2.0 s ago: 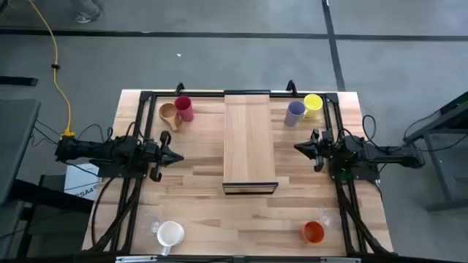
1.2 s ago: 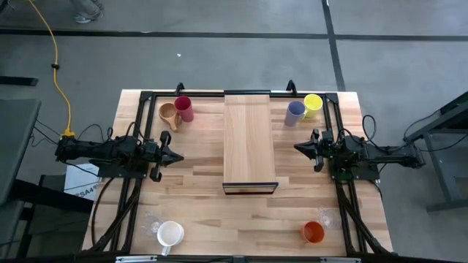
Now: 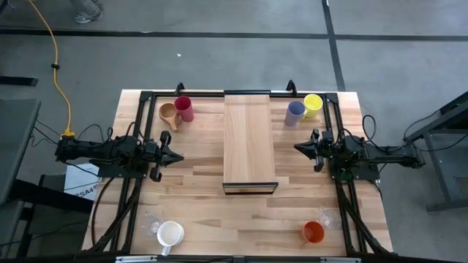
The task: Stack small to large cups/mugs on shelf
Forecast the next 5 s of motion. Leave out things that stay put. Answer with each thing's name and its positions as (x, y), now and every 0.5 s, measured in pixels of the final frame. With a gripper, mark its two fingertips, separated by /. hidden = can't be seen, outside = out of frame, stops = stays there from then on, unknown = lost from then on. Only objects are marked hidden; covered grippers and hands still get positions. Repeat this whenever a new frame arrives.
robot's right gripper: (294, 146)/(294, 146) (294, 146)/(294, 146) (294, 146)/(294, 146) (294, 146)/(294, 146) (294, 146)/(294, 146) (294, 146)/(294, 146) (294, 146)/(294, 146) (294, 146)/(294, 146) (317, 123)/(317, 123) (312, 122)/(312, 120) (299, 139)/(298, 133)

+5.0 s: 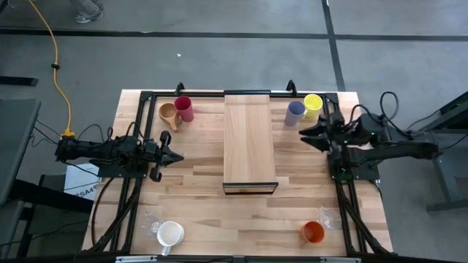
robot's left gripper: (183, 160)/(183, 160) (164, 142)/(164, 142) (174, 124)/(172, 127) (189, 119)/(189, 127) (185, 117)/(184, 125) stops
robot's right gripper: (299, 139)/(298, 133) (297, 132)/(296, 127) (297, 132)/(296, 127) (297, 132)/(296, 126) (298, 131)/(297, 125) (295, 116)/(298, 114) (306, 109)/(316, 110) (301, 108)/(310, 109) (297, 111)/(304, 112) (301, 109)/(301, 109) (313, 96)/(313, 96)

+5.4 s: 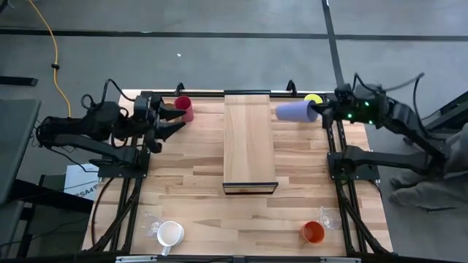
lavender plastic cup: (296, 112) (286, 115) (279, 117) (275, 100) (268, 97) (266, 96) (263, 95) stops
robot's right gripper: (310, 107)/(310, 107) (294, 109)/(294, 109) (294, 110)/(294, 110) (291, 94)/(291, 94) (278, 90)/(278, 90) (276, 90)/(276, 90) (274, 90)/(274, 89) (271, 87)/(276, 85) (269, 84)/(275, 82) (292, 88)/(297, 83) (299, 116)/(301, 111)

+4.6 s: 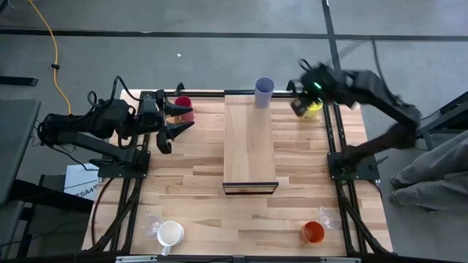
robot's left gripper: (193, 110)/(194, 122) (193, 116)/(193, 128) (193, 121)/(193, 131) (193, 119)/(194, 130) (185, 108)/(193, 112) (184, 100)/(192, 103) (187, 103)/(195, 106) (187, 103)/(195, 107) (185, 108)/(193, 112) (191, 108)/(194, 109) (196, 84)/(196, 84)
robot's right gripper: (298, 95)/(303, 91) (298, 119)/(299, 113) (295, 121)/(296, 116) stops

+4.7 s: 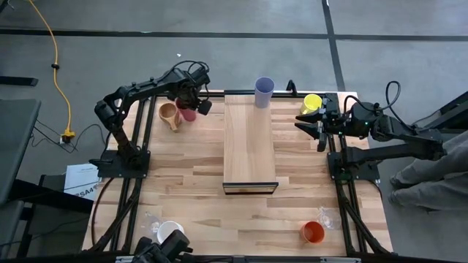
magenta plastic cup: (186, 108) (193, 114) (199, 120) (200, 121) (200, 121) (206, 113) (221, 101) (232, 95) stops
robot's left gripper: (193, 107)/(193, 107) (194, 74)/(194, 74) (192, 124)/(192, 124) (189, 129)/(189, 129) (189, 129)/(189, 129) (200, 123)/(200, 123) (223, 103)/(223, 103) (231, 100)/(231, 100) (234, 98)/(235, 100) (235, 95)/(239, 100) (237, 88)/(244, 96)
robot's right gripper: (295, 124)/(296, 118) (295, 123)/(296, 118) (295, 124)/(295, 118) (291, 130)/(290, 125) (290, 131)/(289, 125) (295, 129)/(294, 123) stops

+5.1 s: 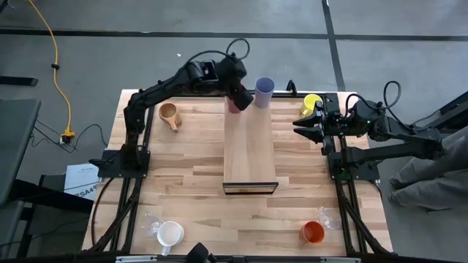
robot's left gripper: (237, 82)/(244, 90) (239, 94)/(240, 95) (234, 116)/(234, 116) (236, 110)/(236, 110) (233, 104)/(233, 104) (227, 106)/(227, 106) (193, 116)/(193, 116) (189, 118)/(190, 122) (187, 116)/(188, 123) (185, 112)/(186, 119) (185, 112)/(186, 119)

